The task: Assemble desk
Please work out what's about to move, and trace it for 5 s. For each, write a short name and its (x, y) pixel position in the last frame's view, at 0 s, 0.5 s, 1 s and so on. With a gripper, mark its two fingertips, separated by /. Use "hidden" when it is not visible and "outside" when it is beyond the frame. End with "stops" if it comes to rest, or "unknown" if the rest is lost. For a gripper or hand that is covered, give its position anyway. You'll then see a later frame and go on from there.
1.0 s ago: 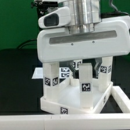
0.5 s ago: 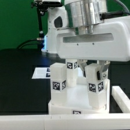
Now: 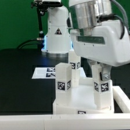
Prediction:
white desk leg: (102, 87) (104, 88) (104, 88) (106, 87) (110, 87) (115, 88) (118, 88) stops
white desktop with attached legs: (82, 91) (81, 91) (81, 91) (83, 91) (86, 91) (90, 91) (92, 91) stops
gripper: (97, 77)/(103, 79) (91, 78)/(117, 79) (92, 80)/(119, 77) (98, 79)/(115, 77) (109, 77)/(121, 78) (112, 77)/(121, 79) (107, 76)/outside (109, 76)/outside (107, 78)/outside (113, 77)/(125, 75) (114, 76)/(126, 77)

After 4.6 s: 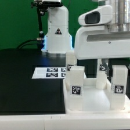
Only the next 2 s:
white desk leg: (119, 88) (118, 88) (119, 88) (116, 88) (111, 88)
white desktop with attached legs: (92, 91) (92, 91) (92, 91) (90, 88) (86, 85)
gripper: (113, 76)/(125, 76) (114, 76)/(125, 78) (120, 75)/(126, 78) (122, 76)/(122, 80) (121, 76)/(120, 79)

